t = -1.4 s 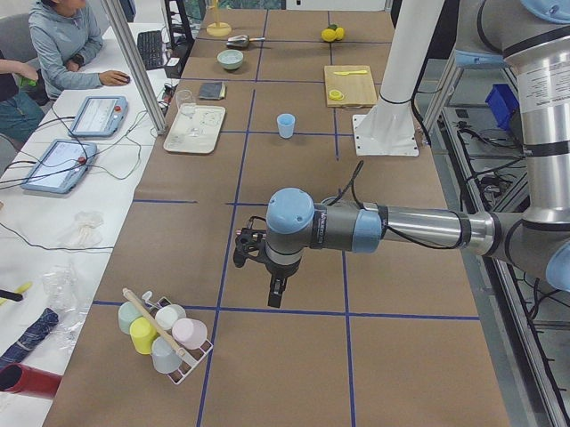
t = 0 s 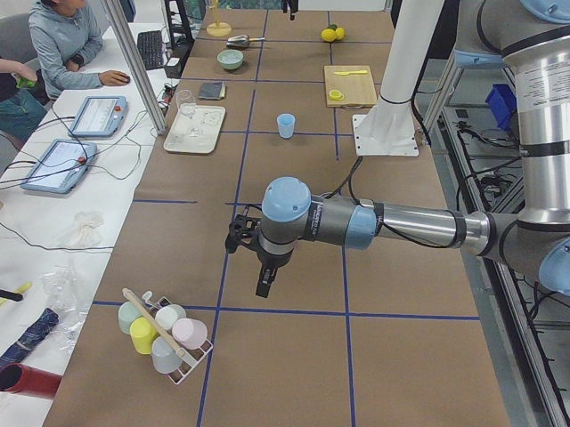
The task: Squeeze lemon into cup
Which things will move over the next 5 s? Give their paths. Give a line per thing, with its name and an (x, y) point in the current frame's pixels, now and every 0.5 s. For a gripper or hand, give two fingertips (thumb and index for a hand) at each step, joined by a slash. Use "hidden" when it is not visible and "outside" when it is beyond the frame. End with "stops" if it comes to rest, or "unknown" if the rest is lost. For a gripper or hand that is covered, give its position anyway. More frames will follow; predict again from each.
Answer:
robot's right gripper: (292, 21)/(285, 14) (304, 39)/(297, 33) (318, 66)/(311, 57) (335, 85)/(327, 75) (341, 94)/(332, 84) (341, 97)/(332, 86) (340, 98)/(331, 88) stops

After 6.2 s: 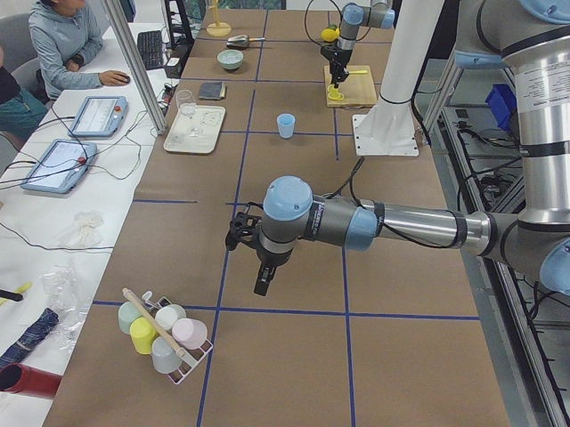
yellow lemon slice: (333, 89) (325, 91) (316, 92) (305, 97) (289, 112) hidden hidden hidden hidden hidden hidden
hand of person in hoodie on the left: (68, 66)/(71, 71) (68, 66)/(71, 71) (68, 66)/(71, 71) (81, 57)/(85, 61) (127, 23)/(132, 23) (111, 19)/(115, 16) (95, 16)/(98, 9) (80, 12)/(82, 3) stops
hand of person in black shirt: outside outside outside outside (20, 72)/(26, 74) (36, 81)/(43, 84) (52, 90)/(60, 94) (66, 99)/(76, 102) stops
robot's left gripper: (261, 290)/(272, 260) (261, 290)/(272, 260) (261, 290)/(273, 260) (262, 290)/(273, 260) (262, 290)/(273, 260) (262, 290)/(273, 260) (262, 290)/(273, 260) (262, 291)/(273, 261) (257, 292)/(269, 262) (226, 263)/(239, 234) (214, 237)/(234, 211)
robot's right gripper: (336, 88)/(333, 85) (330, 85)/(327, 82) (323, 88)/(321, 84) (307, 98)/(305, 95) (291, 113)/(289, 110) (289, 116)/(287, 112) (289, 118)/(287, 110) (289, 117)/(285, 105) (277, 94)/(273, 83) (270, 53)/(266, 42) (279, 19)/(278, 10)

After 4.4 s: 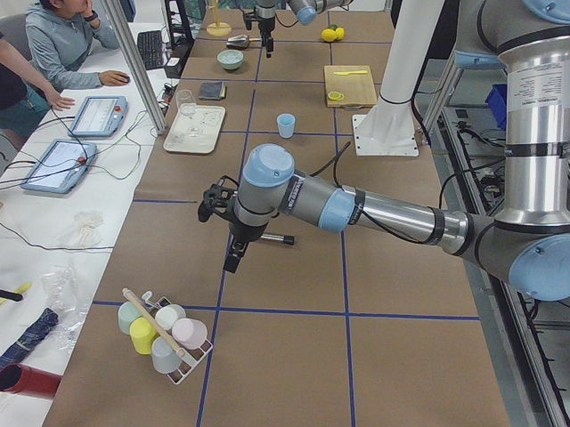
metal muddler with black tip: (265, 237) (265, 237) (265, 237) (265, 237) (265, 237) (265, 237) (265, 237) (264, 230) (260, 211) (256, 192) (255, 164)
hand of person in hoodie on the left: (83, 12)/(85, 2) (83, 12)/(85, 2) (83, 12)/(85, 2) (83, 12)/(85, 2) (83, 12)/(85, 2) (85, 11)/(87, 2) (93, 7)/(93, 1) (94, 13)/(94, 9) (84, 33)/(85, 32) (74, 53)/(77, 56) (68, 66)/(71, 71)
robot's left gripper: (231, 270)/(244, 241) (213, 241)/(232, 215) (229, 231)/(249, 207) (231, 245)/(244, 221) (232, 240)/(239, 224) (236, 240)/(242, 225) (244, 240)/(250, 226) (247, 243)/(252, 230) (249, 238)/(251, 232) (246, 209)/(249, 203) (236, 154)/(242, 150)
robot's right gripper: (269, 60)/(264, 49) (278, 22)/(277, 13) (287, 8)/(286, 0) (290, 5)/outside stops

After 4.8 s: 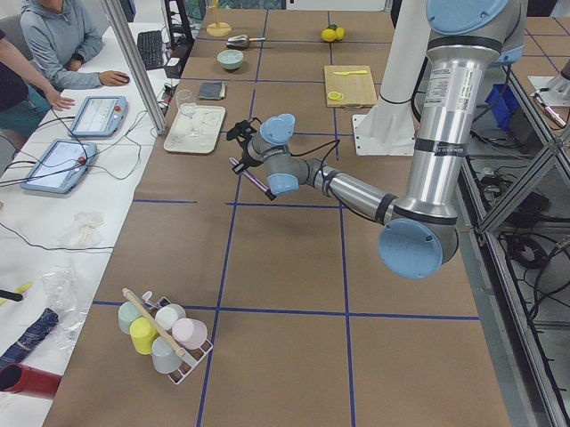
metal muddler with black tip: (253, 179) (260, 135) (267, 92) (272, 76) (276, 84) (279, 93) (282, 97) (283, 98) (284, 99) (282, 96) (280, 95)
hand of person in hoodie on the left: (68, 66)/(71, 71) (68, 66)/(71, 71) (68, 66)/(71, 71) (68, 66)/(71, 71) (68, 66)/(71, 71) (68, 66)/(71, 71) (68, 66)/(71, 71) (68, 66)/(71, 71) (68, 66)/(71, 71) (84, 50)/(89, 55) (98, 36)/(104, 42)
robot's left gripper: (238, 170)/(243, 166) (235, 120)/(241, 117) (254, 75)/(261, 73) (268, 62)/(275, 59) (270, 74)/(277, 72) (274, 82)/(280, 80) (275, 91)/(280, 89) (276, 96)/(282, 94) (278, 87)/(283, 85) (275, 75)/(281, 73) (270, 85)/(275, 82)

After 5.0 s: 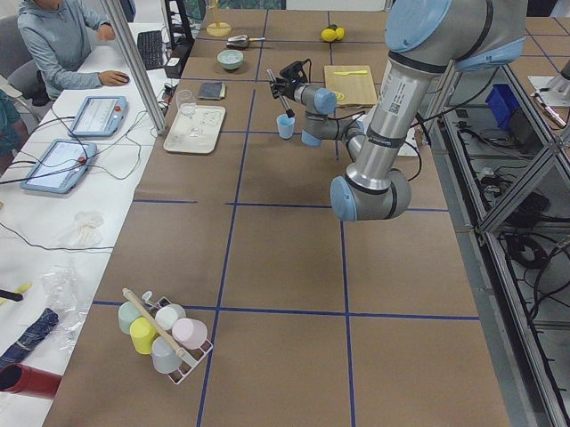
metal muddler with black tip: (281, 93) (274, 120) (270, 151) (267, 182) (266, 204) (270, 213) (273, 223) (273, 224) (273, 225) hidden hidden
hand of person in hoodie on the left: (100, 35)/(106, 40) (71, 63)/(75, 68) stops
robot's left gripper: (271, 83)/(276, 80) (261, 115)/(265, 111) (251, 149)/(253, 145) (245, 185)/(247, 181) (254, 214)/(257, 209) (259, 220)/(260, 214) (257, 227)/(258, 221) (256, 230)/(259, 216) (253, 226)/(258, 207) (222, 263)/(237, 242) (242, 318)/(253, 288)

